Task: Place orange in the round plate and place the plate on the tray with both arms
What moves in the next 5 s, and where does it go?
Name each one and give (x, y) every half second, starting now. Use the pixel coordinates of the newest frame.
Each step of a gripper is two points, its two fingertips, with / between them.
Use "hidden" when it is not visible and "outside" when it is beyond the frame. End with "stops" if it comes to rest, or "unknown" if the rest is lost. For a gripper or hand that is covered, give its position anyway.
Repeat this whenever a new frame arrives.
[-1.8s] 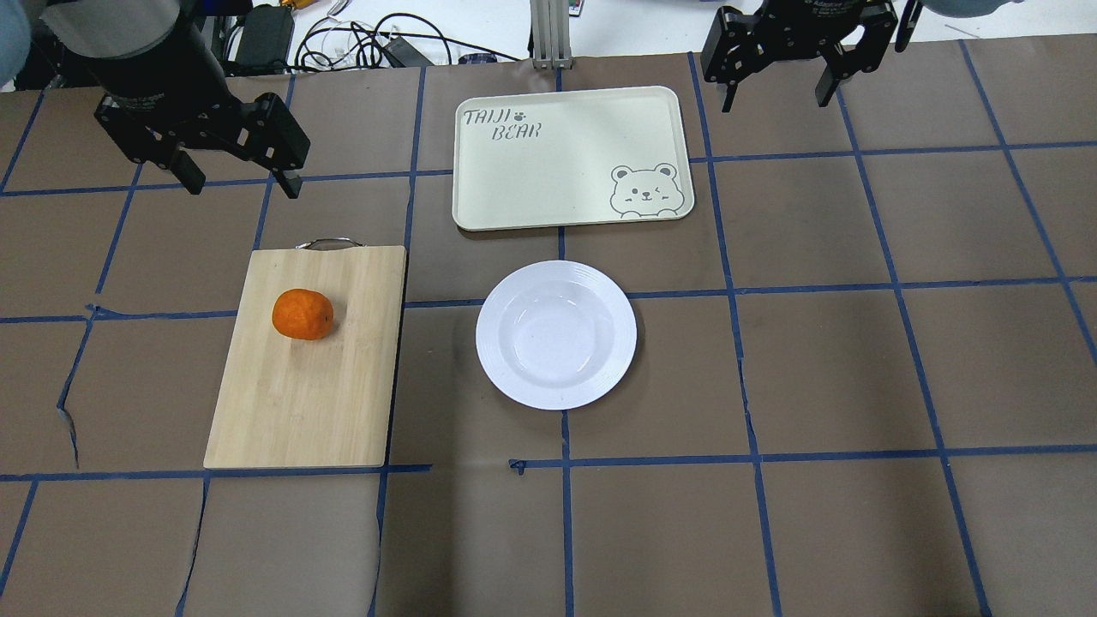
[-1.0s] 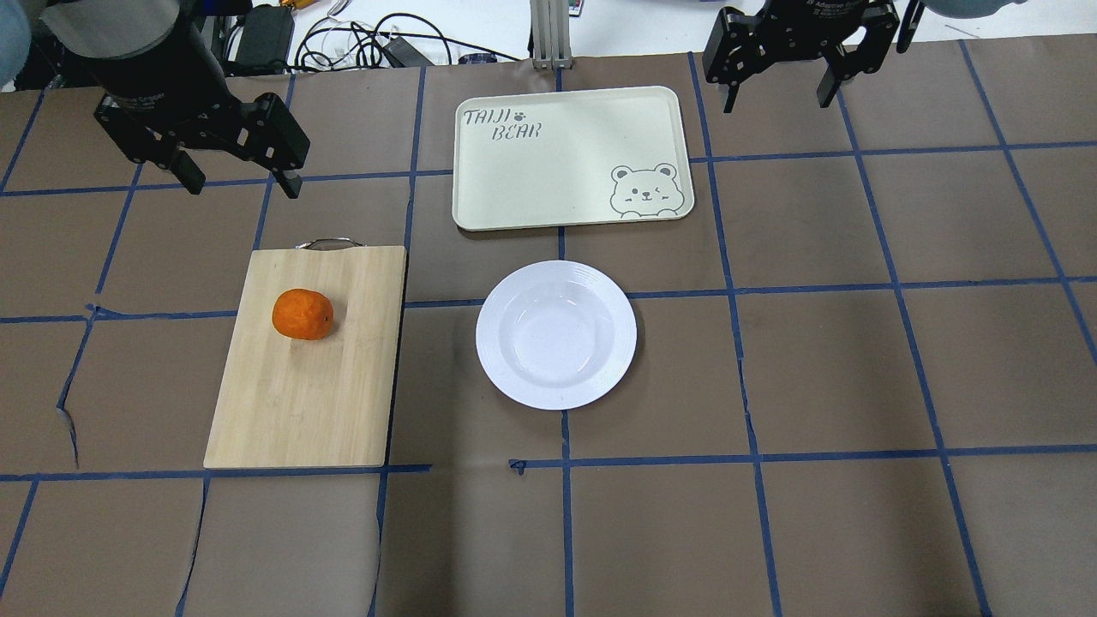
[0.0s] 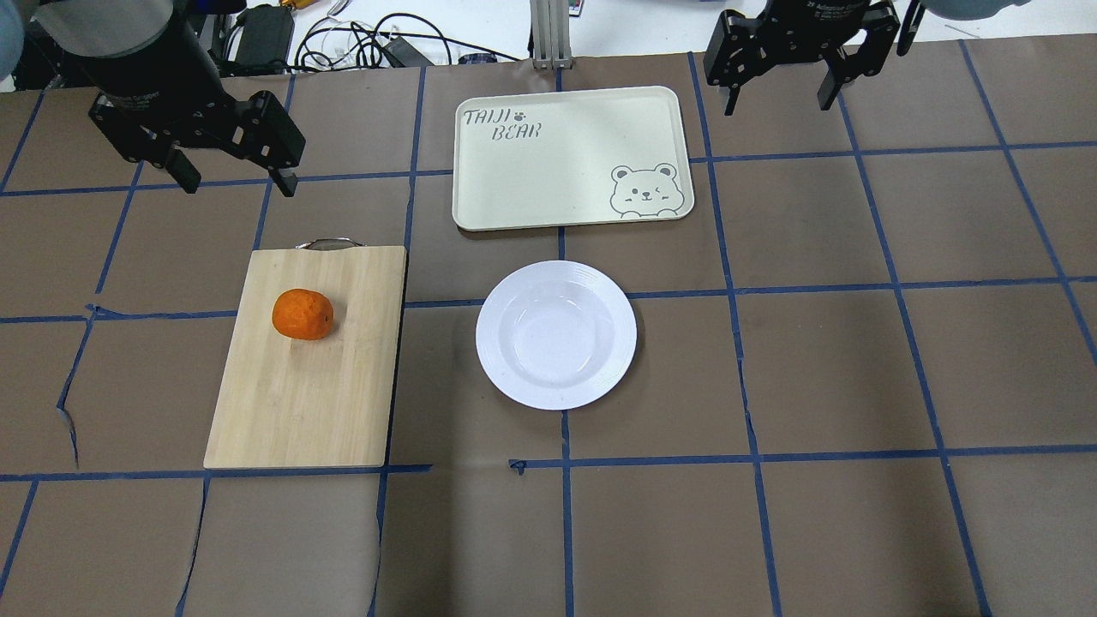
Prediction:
robot's left gripper: (199, 187)/(289, 189) (198, 187)/(288, 189) (198, 187)/(287, 190) (199, 188)/(288, 190) (199, 187)/(288, 189) (198, 187)/(288, 189) (161, 192)/(248, 186) (177, 216)/(254, 202) (235, 270)/(301, 254) (259, 298)/(321, 294) (273, 306)/(328, 312)

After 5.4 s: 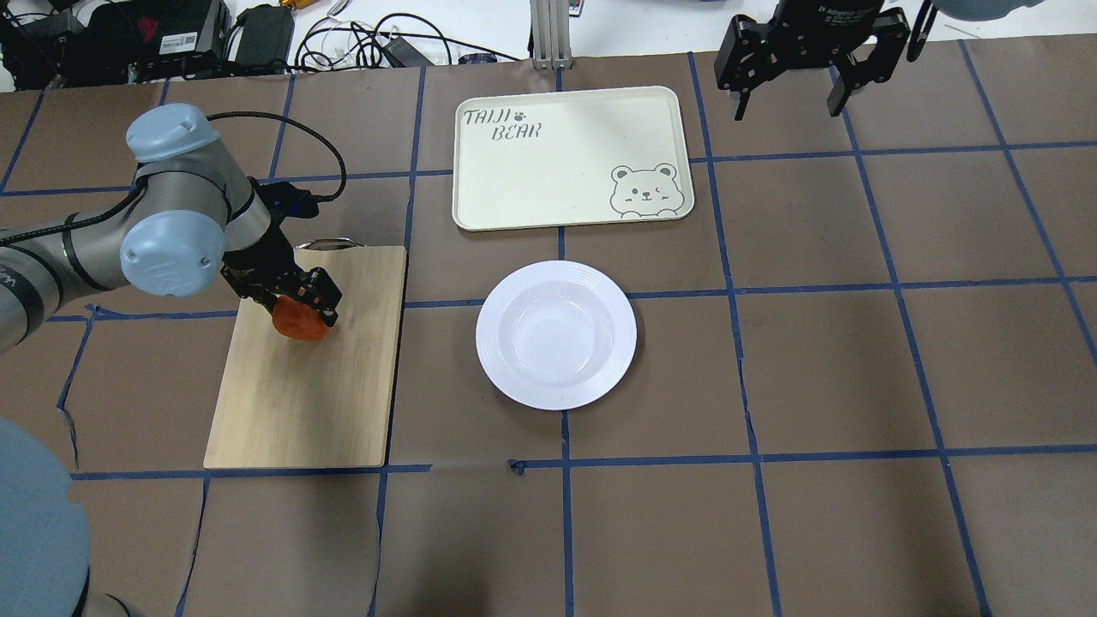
orange: (302, 315) (300, 296) (332, 238) (412, 229) (469, 254) (523, 284) (574, 312) (573, 324) (572, 335) (570, 345) (567, 346)
robot's left gripper: (279, 312)/(332, 320) (288, 304)/(328, 310) (316, 241)/(360, 244) (418, 236)/(465, 232) (492, 271)/(538, 266) (514, 296)/(561, 291) (518, 298)/(575, 288) (480, 237)/(544, 219) (369, 189)/(437, 173) (273, 185)/(348, 170) (251, 200)/(330, 186)
robot's right gripper: (740, 113)/(828, 111) (740, 114)/(828, 111) (739, 118)/(826, 115) (739, 118)/(826, 116) (739, 120)/(826, 117) (742, 121)/(829, 119) (749, 134)/(832, 139) (719, 156)/(796, 166) (646, 227)/(711, 239) (609, 297)/(668, 310) (595, 323)/(651, 337)

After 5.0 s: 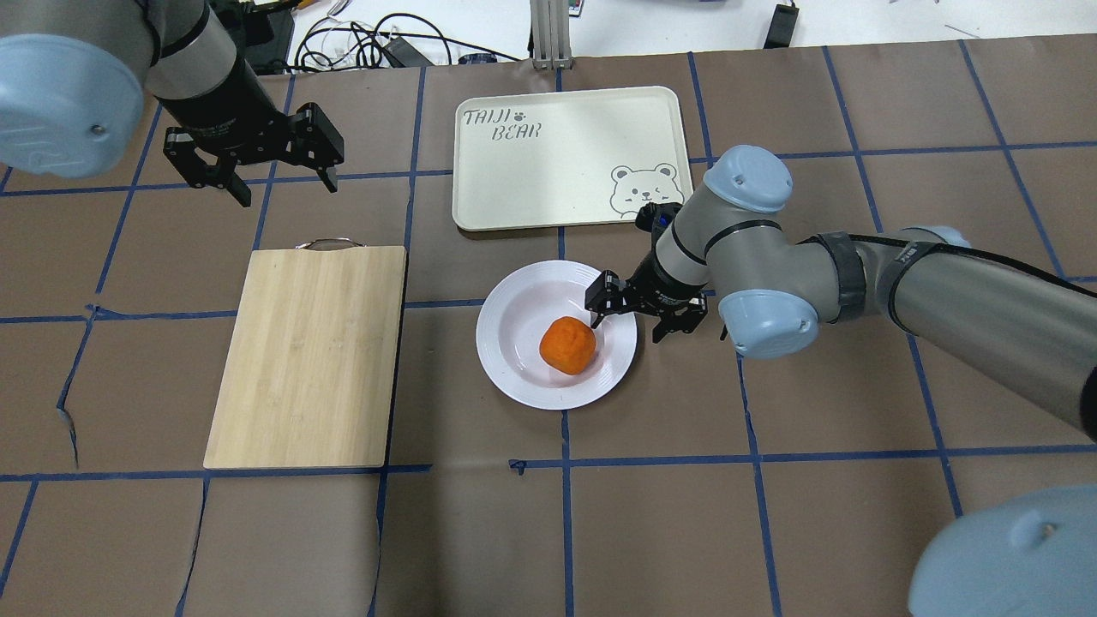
orange: (567, 346) (564, 347) (556, 348) (551, 348) (544, 328) (535, 303) (531, 270) (526, 202) (524, 154) (532, 149) (543, 147)
white round plate: (555, 334) (555, 334) (552, 334) (548, 334) (552, 326) (558, 309) (560, 274) (555, 205) (552, 155) (558, 150) (563, 150)
robot's left gripper: (252, 200)/(331, 186) (235, 206)/(317, 193) (231, 208)/(314, 196) (233, 208)/(315, 196) (232, 210)/(314, 198) (231, 212)/(314, 200) (231, 212)/(313, 200) (231, 213)/(314, 201) (234, 217)/(316, 205) stops
robot's right gripper: (596, 321)/(652, 335) (591, 328)/(646, 342) (591, 338)/(629, 348) (597, 343)/(620, 349) (599, 335)/(614, 340) (601, 318)/(605, 319) (598, 265)/(601, 267) (595, 178)/(598, 180) (588, 149)/(590, 150) (595, 144)/(597, 146) (608, 141)/(618, 148)

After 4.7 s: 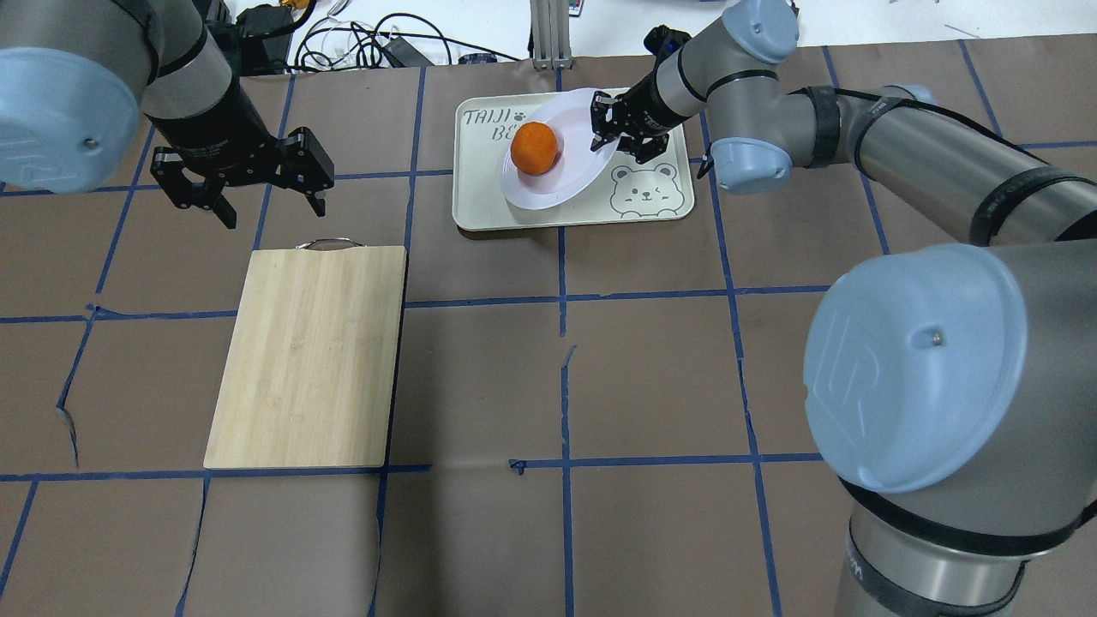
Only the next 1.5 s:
orange: (535, 147) (548, 147) (562, 147) (569, 147)
robot's right gripper: (598, 145)/(601, 147) (614, 133)/(643, 149) (651, 113)/(705, 129) (710, 92)/(786, 99)

